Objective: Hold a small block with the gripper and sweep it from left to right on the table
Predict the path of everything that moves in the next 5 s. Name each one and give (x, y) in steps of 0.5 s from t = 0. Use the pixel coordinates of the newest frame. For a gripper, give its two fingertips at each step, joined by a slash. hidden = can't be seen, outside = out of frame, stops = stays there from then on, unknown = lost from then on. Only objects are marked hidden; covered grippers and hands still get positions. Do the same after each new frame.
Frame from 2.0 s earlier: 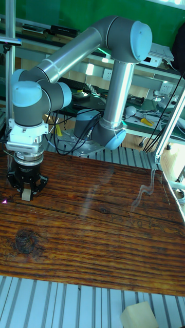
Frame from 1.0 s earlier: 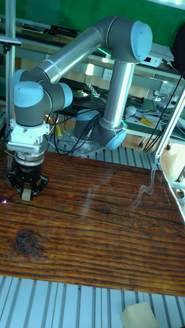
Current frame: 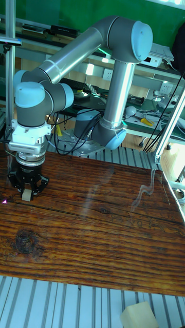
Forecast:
small beige block: (27, 195) (27, 195) (27, 195) (27, 195) (28, 195) (28, 196) (28, 196) (29, 196) (30, 196) (31, 196) (32, 197)
black two-finger gripper: (22, 198)/(32, 199) (22, 198)/(32, 199) (22, 198)/(32, 199) (22, 198)/(33, 199) (23, 198)/(33, 199) (23, 198)/(34, 199) (23, 198)/(34, 199) (24, 198)/(34, 199) (25, 198)/(35, 200) (26, 199)/(36, 200) (27, 199)/(37, 200)

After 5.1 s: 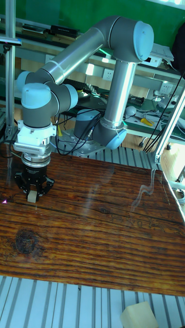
small beige block: (32, 197) (33, 197) (33, 197) (34, 197) (35, 197) (36, 197) (37, 197) (38, 197) (39, 198) (39, 198) (40, 198)
black two-finger gripper: (27, 199)/(38, 200) (27, 199)/(38, 200) (28, 199)/(39, 200) (29, 199)/(39, 200) (29, 199)/(40, 200) (31, 199)/(41, 201) (32, 200)/(43, 201) (33, 200)/(44, 201) (33, 200)/(44, 201) (34, 200)/(45, 201) (35, 200)/(46, 201)

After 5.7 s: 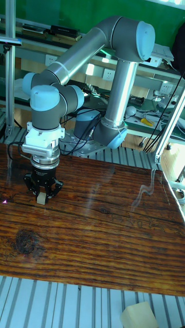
small beige block: (41, 198) (42, 198) (42, 199) (43, 199) (44, 199) (45, 199) (45, 199) (46, 199) stops
black two-finger gripper: (36, 201)/(47, 202) (37, 201)/(47, 202) (37, 201)/(48, 202) (38, 201)/(48, 202) (39, 201)/(49, 202) (40, 201)/(50, 203) (40, 201)/(50, 203) (41, 201)/(51, 202) stops

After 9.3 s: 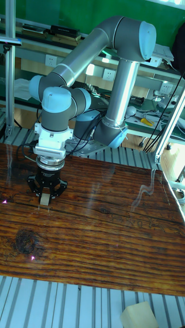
small beige block: (45, 199) (45, 199) (45, 199) (45, 199) (46, 199) (46, 199) (47, 200) (48, 200) (49, 200) (50, 200) (51, 200)
black two-finger gripper: (39, 201)/(50, 202) (39, 202)/(50, 202) (40, 202)/(50, 203) (40, 202)/(50, 203) (40, 202)/(51, 203) (41, 202)/(51, 203) (42, 202)/(52, 203) (43, 202)/(53, 203) (44, 202)/(54, 203) (45, 203)/(55, 204) (46, 203)/(56, 204)

